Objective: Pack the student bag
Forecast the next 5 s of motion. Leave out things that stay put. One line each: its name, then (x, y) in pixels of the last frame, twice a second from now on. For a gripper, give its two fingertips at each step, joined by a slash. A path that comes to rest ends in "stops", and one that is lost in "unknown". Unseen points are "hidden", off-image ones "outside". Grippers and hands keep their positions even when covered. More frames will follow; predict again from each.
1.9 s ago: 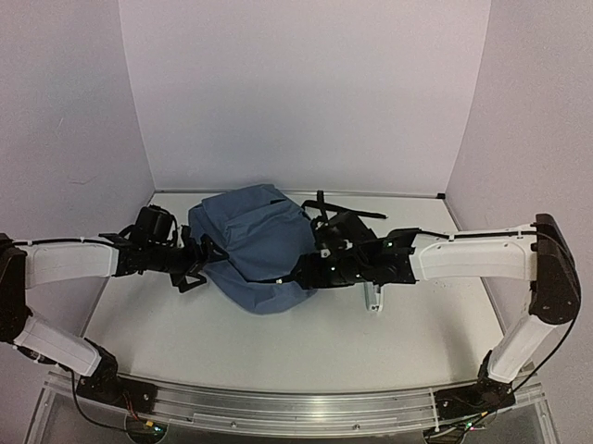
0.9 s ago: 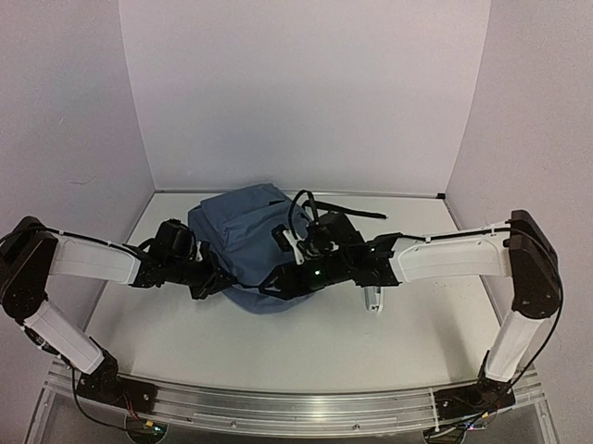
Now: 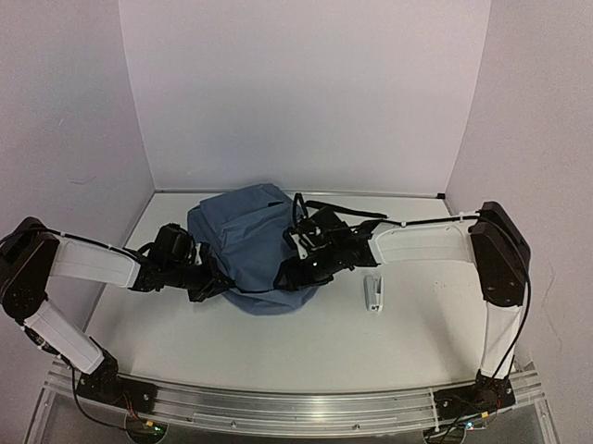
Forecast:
left gripper: (235, 283)/(233, 286) (233, 282)/(231, 285) (231, 281)/(229, 285) (230, 279)/(228, 283) (230, 279)/(228, 283) (229, 279)/(227, 283) (228, 279)/(226, 282) (227, 275)/(225, 279) (217, 277)/(215, 280) stops
right gripper: (274, 285)/(278, 289) (262, 292)/(269, 296) (251, 298)/(260, 303) (247, 288)/(264, 302) (239, 288)/(256, 311) (237, 288)/(252, 312) (238, 286)/(251, 310) (248, 285)/(256, 300) (264, 280)/(272, 288) (253, 282)/(261, 292) (246, 291)/(251, 295)

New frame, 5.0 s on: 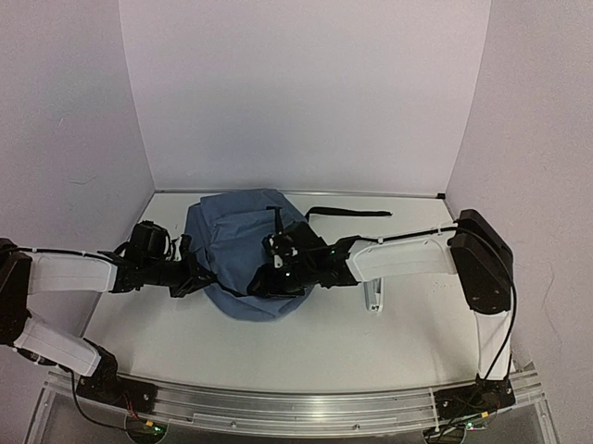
left gripper: (217, 277)/(215, 280) (218, 277)/(216, 280) (208, 277)/(206, 281) (226, 280)/(217, 287) (260, 284)/(240, 295) (286, 285)/(263, 298) (283, 282)/(276, 287) (276, 285)/(273, 289) (268, 284)/(262, 289) (300, 263)/(278, 281) (315, 264)/(299, 290)
right gripper: (246, 291)/(251, 295) (250, 291)/(254, 295) (274, 285)/(277, 289) (288, 278)/(289, 283) (294, 273)/(295, 277) (298, 268)/(300, 273) (303, 266)/(304, 271) (314, 260)/(315, 265) (317, 246)/(319, 251) (325, 245)/(328, 250) (324, 243)/(327, 249)

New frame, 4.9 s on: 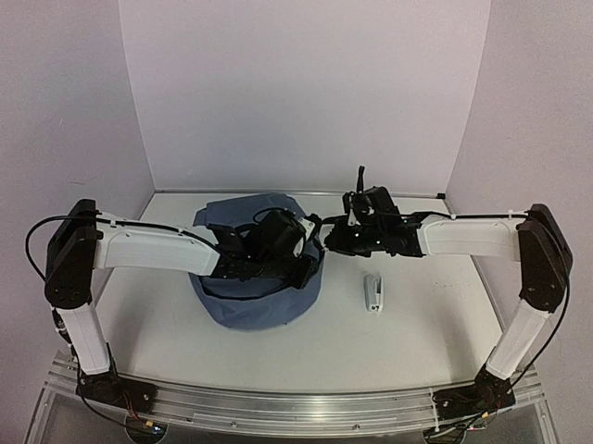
blue backpack: (257, 262) (256, 263) (256, 268) (256, 270) (256, 270) (256, 270) (257, 271) (258, 273) stops
left gripper: (316, 263)/(300, 289) (308, 269)/(292, 296) (302, 289)/(291, 303) (297, 307)/(293, 312) (255, 252)/(238, 259) (211, 275)/(178, 291) (213, 254)/(184, 269) (220, 228)/(196, 240) (223, 209)/(204, 219) (206, 240)/(193, 248) (189, 271)/(182, 277)
right gripper: (324, 243)/(327, 249) (322, 244)/(325, 250) (316, 244)/(319, 249) (307, 240)/(313, 248) (296, 202)/(305, 213) (301, 219)/(312, 227) (296, 246)/(311, 256) (289, 276)/(308, 288) (285, 297)/(307, 311) (297, 266)/(311, 276) (310, 235)/(315, 242)

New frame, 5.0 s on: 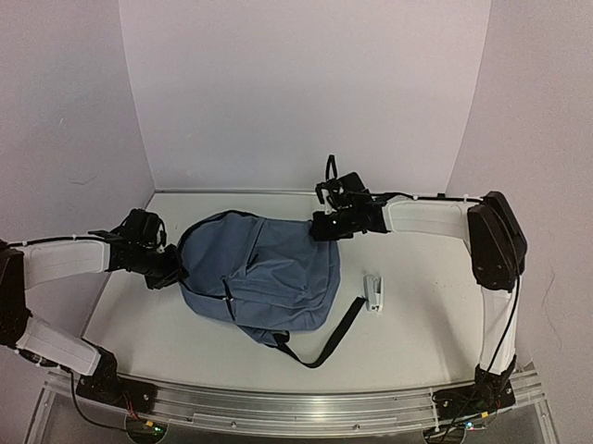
blue backpack: (261, 274) (272, 278) (281, 281) (282, 281) (283, 281) (283, 281) (281, 283) (278, 285) (275, 288) stops
left gripper: (188, 273)/(182, 279) (208, 251)/(192, 262) (223, 238)/(202, 253) (221, 266)/(208, 276) (221, 268)/(219, 272) (221, 268)/(219, 272) (219, 271)/(216, 275) (214, 275)/(212, 279) (209, 280)/(205, 285) (213, 279)/(194, 292) (255, 251)/(235, 258)
right gripper: (310, 233)/(315, 240) (324, 232)/(340, 242) (328, 234)/(351, 247) (276, 256)/(299, 266) (252, 268)/(281, 273) (253, 270)/(263, 272) (270, 260)/(274, 262) (293, 245)/(297, 248) (310, 233)/(314, 237) (319, 217)/(327, 228) (351, 258)/(367, 271)

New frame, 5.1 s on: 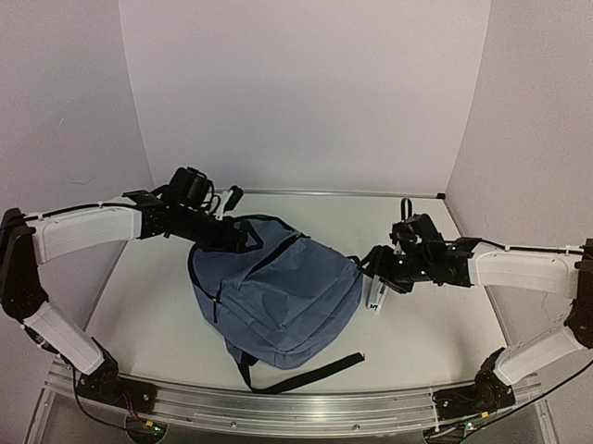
left gripper: (263, 245)/(243, 252) (272, 250)/(260, 259) (266, 254)/(264, 258) (273, 260)/(270, 264) (264, 268)/(261, 272) (264, 268)/(261, 272) (264, 266)/(260, 270) (263, 255)/(253, 263) (271, 257)/(263, 266) (282, 261)/(277, 271) (290, 256)/(283, 265)
right gripper: (358, 266)/(375, 279) (349, 280)/(362, 289) (345, 272)/(348, 276) (338, 237)/(342, 244) (310, 232)/(315, 246) (275, 268)/(282, 282) (274, 281)/(284, 292) (283, 272)/(292, 285) (285, 270)/(294, 282) (287, 268)/(295, 279) (292, 254)/(297, 267)

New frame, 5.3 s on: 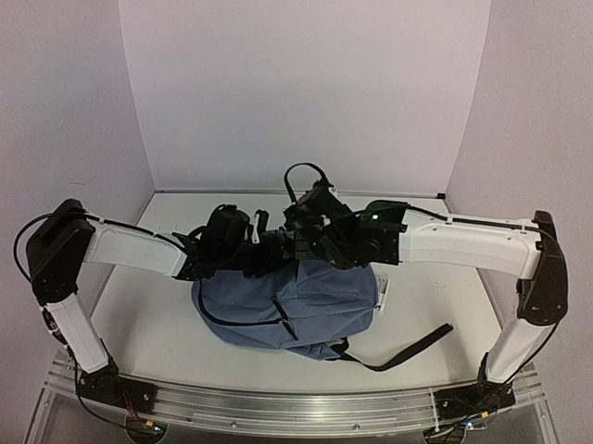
pale mint stapler: (381, 292) (381, 292) (381, 292) (384, 290) (384, 271) (338, 229) (316, 203) (303, 210) (266, 237) (247, 258) (254, 262)
left gripper: (295, 253)/(286, 262) (263, 261)/(250, 271) (242, 259)/(227, 269) (242, 258)/(227, 268) (264, 246)/(243, 257) (306, 232)/(298, 239) (325, 218)/(324, 223) (312, 221)/(312, 226) (277, 244)/(276, 248) (259, 264)/(257, 268) (265, 267)/(263, 271)
right gripper: (295, 247)/(298, 260) (380, 251)/(402, 260) (373, 277)/(393, 286) (376, 278)/(390, 282) (378, 255)/(388, 261) (329, 203)/(332, 208) (306, 172)/(306, 176) (308, 173)/(324, 191) (302, 214)/(322, 237) (288, 251)/(296, 268) (283, 259)/(290, 276)

